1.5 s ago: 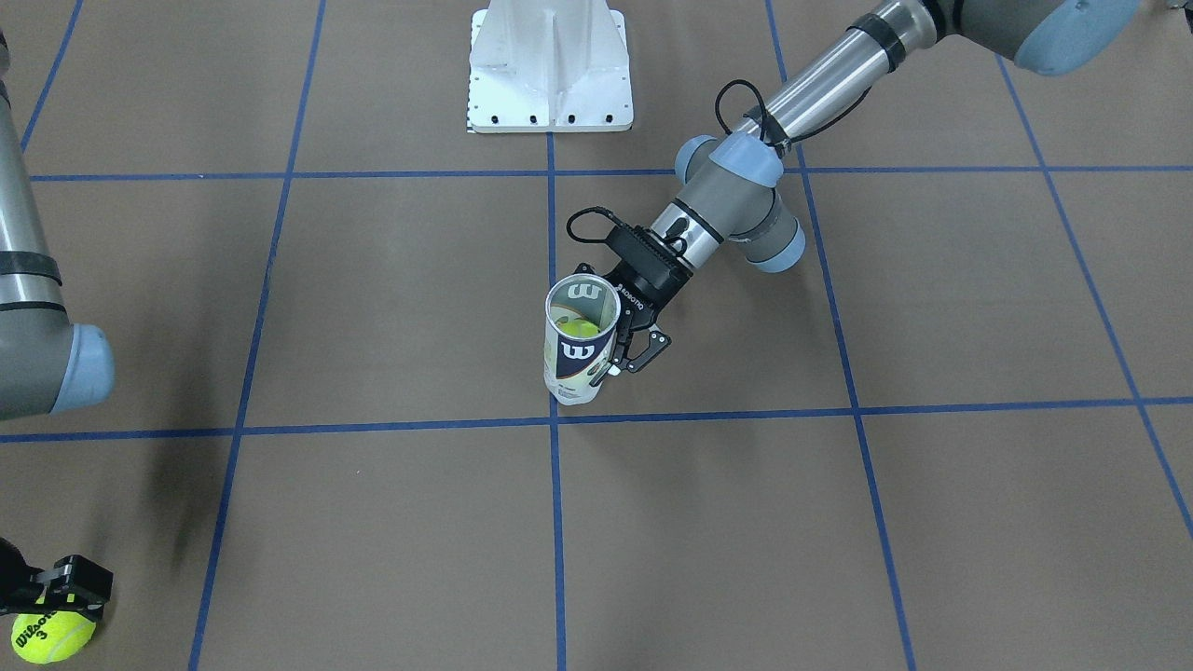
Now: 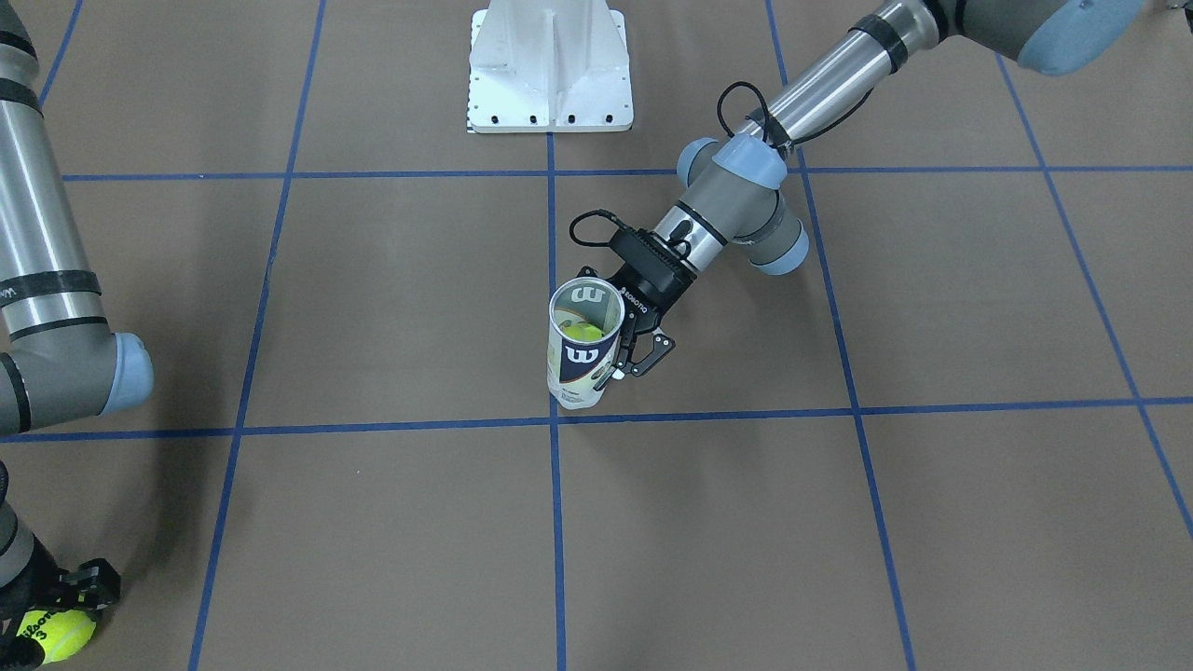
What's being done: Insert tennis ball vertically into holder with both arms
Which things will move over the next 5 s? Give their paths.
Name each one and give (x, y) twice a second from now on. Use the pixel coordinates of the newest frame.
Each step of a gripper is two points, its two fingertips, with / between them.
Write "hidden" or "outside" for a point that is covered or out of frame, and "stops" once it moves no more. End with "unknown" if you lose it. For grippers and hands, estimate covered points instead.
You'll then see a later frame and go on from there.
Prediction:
yellow tennis ball: (56, 632) (151, 618) (246, 604) (371, 532) (528, 395) (603, 322) (597, 310) (591, 298) (591, 311) stops
robot's right gripper: (93, 618)/outside (88, 647)/(12, 665) (202, 649)/(123, 659) (552, 478)/(479, 479) (669, 346)/(597, 348) (619, 311)/(553, 310) (620, 297)/(557, 297) (623, 293)/(561, 293) (632, 288)/(545, 289) (631, 276)/(551, 280) (598, 283)/(591, 284)

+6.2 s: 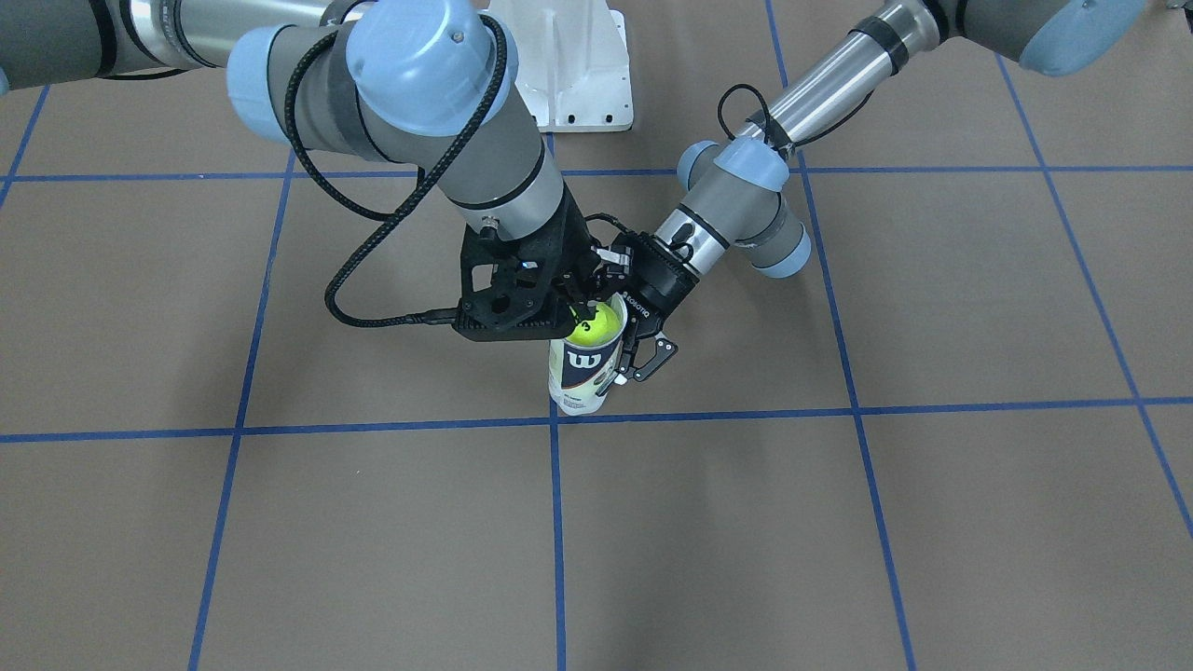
yellow tennis ball: (593, 324) (591, 346) stops
robot's left gripper: (594, 393)/(556, 357) (600, 395)/(559, 357) (604, 396)/(560, 355) (610, 397)/(559, 350) (611, 395)/(560, 348) (617, 393)/(567, 346) (622, 390)/(572, 343) (647, 380)/(597, 335) (685, 349)/(637, 302) (752, 333)/(705, 283) (939, 388)/(874, 339)
robot's right gripper: (590, 317)/(590, 317) (609, 316)/(566, 320) (613, 315)/(521, 322) (596, 325)/(503, 332) (575, 335)/(482, 340) (571, 338)/(478, 343) (569, 340)/(476, 345) (566, 342)/(474, 347) (547, 350)/(455, 355) (462, 357)/(374, 363) (279, 372)/(195, 381)

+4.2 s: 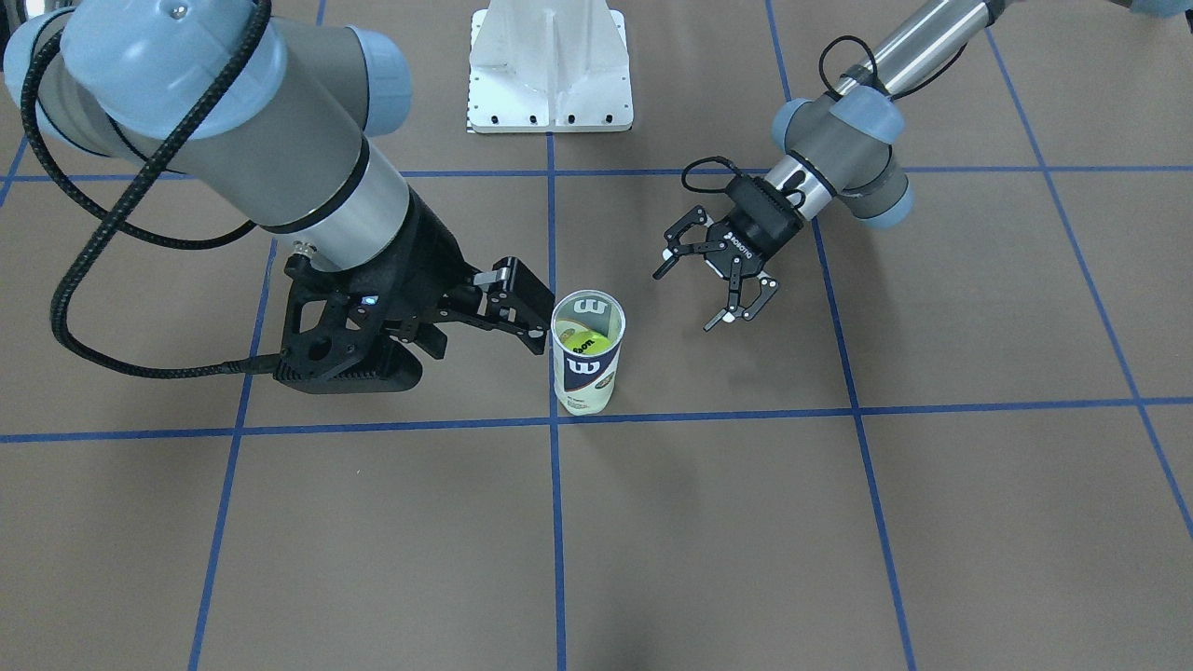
robot's left gripper: (710, 326)/(665, 277) (812, 356)/(759, 305) (1019, 404)/(947, 361) (1085, 421)/(1003, 385) (1155, 389)/(1076, 364) outside/(1145, 315) outside/(1188, 273) outside stops
robot's right gripper: (524, 352)/(433, 357) (398, 361)/(312, 368) (200, 380)/(116, 392) (63, 380)/outside outside outside outside outside outside outside outside

